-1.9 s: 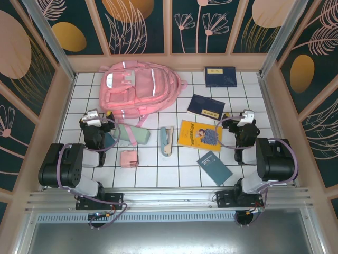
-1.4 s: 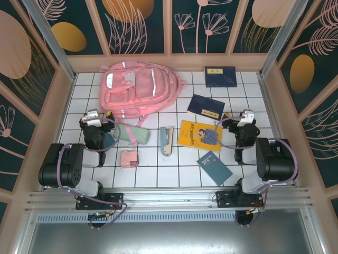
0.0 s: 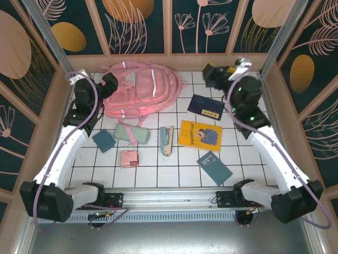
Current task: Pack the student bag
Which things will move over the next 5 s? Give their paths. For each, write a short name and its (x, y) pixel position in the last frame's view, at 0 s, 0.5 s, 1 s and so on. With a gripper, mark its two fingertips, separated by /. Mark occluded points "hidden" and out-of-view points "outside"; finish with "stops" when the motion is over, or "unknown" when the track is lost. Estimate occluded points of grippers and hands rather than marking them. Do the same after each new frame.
pink backpack: (140, 89) (140, 89) (140, 89) (140, 89) (141, 87) (143, 85) (144, 84) stops
robot's left gripper: (94, 88)/(110, 77) (122, 117)/(128, 104) (128, 114)/(131, 104) (132, 107)/(132, 105) (133, 101)/(133, 101) (132, 90)/(132, 90) stops
robot's right gripper: (207, 64)/(225, 68) (188, 90)/(200, 96) (181, 96)/(192, 101) (180, 98)/(189, 102) (166, 109)/(176, 108) (151, 112)/(159, 108) (142, 117)/(152, 109) (148, 112)/(158, 104) (144, 109)/(153, 101) (145, 104)/(149, 101) (149, 103)/(149, 103)

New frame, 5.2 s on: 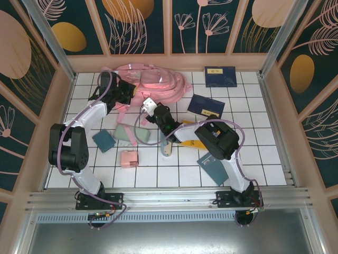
pink backpack: (147, 86) (147, 86) (147, 86) (146, 87) (145, 88) (144, 88) (145, 88) (143, 91) (142, 91) (137, 93) (136, 94)
robot's left gripper: (134, 89)/(134, 89) (135, 91)/(135, 91) (134, 92)/(134, 92) (134, 94)/(134, 93) (132, 97)/(132, 97) (128, 99)/(128, 99) (127, 94)/(127, 94) (123, 88)/(126, 86) (112, 89)/(123, 82) (112, 114)/(122, 104) (122, 121)/(126, 111)
robot's right gripper: (151, 103)/(151, 103) (150, 105)/(151, 105) (150, 107)/(150, 107) (152, 110)/(152, 110) (164, 111)/(165, 111) (181, 104)/(181, 104) (181, 102)/(181, 102) (169, 112)/(169, 112) (147, 120)/(147, 120) (136, 118)/(136, 118) (132, 119)/(133, 119)

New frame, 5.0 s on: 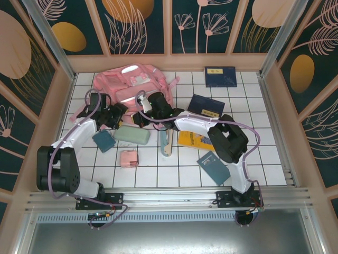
pink backpack: (136, 94) (136, 95) (135, 95) (134, 94) (144, 92) (154, 94) stops
robot's left gripper: (122, 121)/(126, 111) (126, 117)/(126, 116) (123, 116)/(123, 116) (120, 113)/(120, 113) (123, 101)/(123, 101) (115, 94)/(125, 88) (126, 117)/(133, 109) (132, 116)/(136, 110) (134, 116)/(135, 116) (131, 113)/(131, 113) (127, 111)/(128, 111)
robot's right gripper: (132, 119)/(133, 119) (135, 123)/(136, 123) (151, 120)/(151, 120) (166, 112)/(166, 112) (170, 108)/(170, 108) (161, 118)/(162, 118) (150, 111)/(151, 111) (149, 112)/(149, 112) (149, 113)/(149, 113) (151, 113)/(152, 113) (154, 116)/(154, 116)

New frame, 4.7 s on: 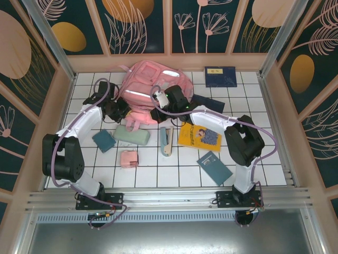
robot's left gripper: (129, 112)/(129, 112) (126, 111)/(128, 108) (133, 106)/(137, 100) (139, 111)/(143, 105) (137, 112)/(141, 105) (138, 114)/(142, 107) (141, 110)/(141, 109) (139, 106)/(139, 106) (128, 100)/(129, 100) (140, 114)/(143, 108) (144, 116)/(147, 110)
robot's right gripper: (152, 114)/(152, 114) (154, 116)/(154, 116) (154, 117)/(154, 116) (153, 116)/(154, 116) (153, 116)/(153, 116) (152, 116)/(152, 116) (152, 116)/(152, 116) (154, 116)/(154, 116) (159, 116)/(160, 116) (158, 116)/(158, 116) (156, 118)/(157, 117)

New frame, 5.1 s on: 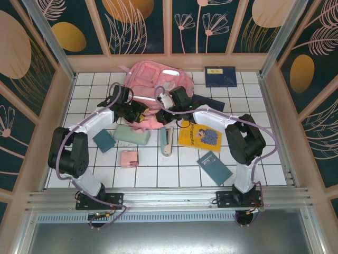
pink backpack: (156, 94) (156, 94) (152, 94) (148, 95) (139, 98) (136, 97) (136, 95) stops
mint green pencil case: (132, 135) (132, 135) (132, 135) (131, 136) (135, 141) stops
robot's left gripper: (144, 116)/(147, 111) (144, 110)/(144, 110) (134, 104)/(134, 104) (131, 103)/(131, 103) (137, 105)/(137, 105) (136, 101)/(140, 96) (127, 97)/(137, 89) (163, 126)/(174, 126) (191, 135)/(201, 137) (198, 142)/(207, 145) (197, 150)/(205, 151)
robot's right gripper: (156, 118)/(156, 118) (157, 117)/(157, 117) (165, 112)/(165, 112) (178, 106)/(181, 106) (171, 95)/(178, 94) (177, 95)/(185, 93) (192, 95)/(200, 95) (212, 137)/(227, 148) (220, 156)/(234, 172) (215, 163)/(229, 177) (212, 161)/(226, 174)

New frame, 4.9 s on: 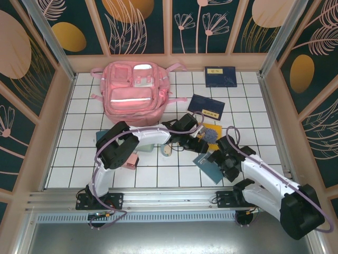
teal notebook: (211, 167) (210, 166) (197, 159) (192, 157) (191, 157) (190, 157) (190, 157) (189, 157) (189, 158) (194, 152) (194, 152)
robot's left gripper: (198, 149)/(206, 151) (191, 151)/(199, 153) (188, 151)/(197, 152) (176, 147)/(187, 148) (174, 151)/(184, 151) (174, 151)/(185, 152) (175, 152)/(184, 152) (176, 153)/(185, 153) (177, 153)/(185, 153) (175, 147)/(185, 147) (137, 110)/(151, 112)
robot's right gripper: (212, 161)/(226, 174) (210, 161)/(224, 173) (198, 135)/(209, 145) (200, 135)/(211, 142) (195, 147)/(207, 154) (197, 147)/(209, 154) (196, 153)/(208, 160) (191, 152)/(201, 159) (191, 153)/(197, 159) (198, 150)/(199, 151) (198, 149)/(200, 150)

